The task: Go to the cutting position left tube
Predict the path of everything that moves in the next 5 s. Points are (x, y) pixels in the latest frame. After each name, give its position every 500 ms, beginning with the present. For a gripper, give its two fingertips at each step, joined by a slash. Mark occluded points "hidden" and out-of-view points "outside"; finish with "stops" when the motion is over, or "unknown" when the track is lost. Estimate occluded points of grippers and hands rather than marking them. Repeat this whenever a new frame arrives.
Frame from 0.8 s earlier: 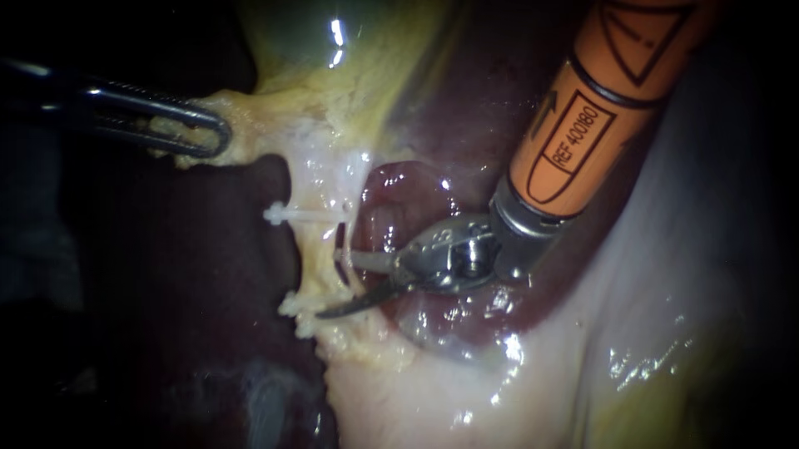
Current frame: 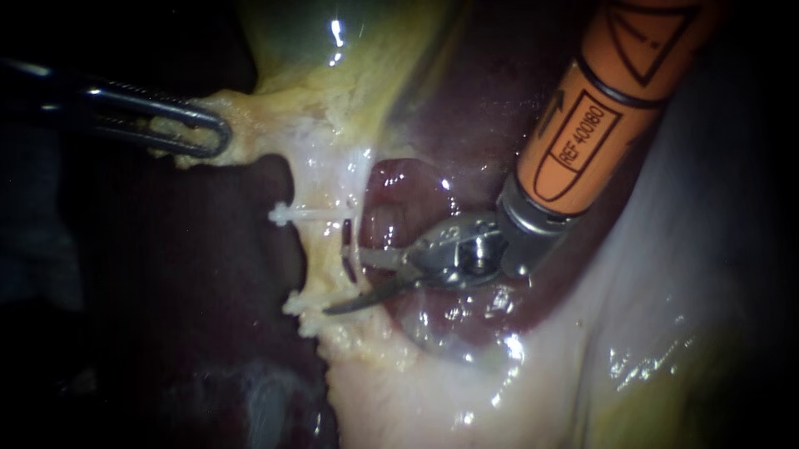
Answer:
pale duct with white clips: (322, 244) (329, 244) (331, 244) (331, 244) (331, 244) (331, 244) (331, 244) (329, 244) (324, 243) (317, 243) (305, 244)
thin pale artery: (357, 243) (381, 242) stops
right gripper: (341, 252)/(323, 312) (367, 237)/(359, 297) (391, 235)/(390, 296) (390, 248)/(387, 311) (376, 249)/(373, 310) (361, 248)/(358, 305) (341, 242)/(335, 296) (315, 238)/(306, 288) (286, 241)/(275, 289) (267, 240)/(255, 287) (244, 234)/(234, 287)

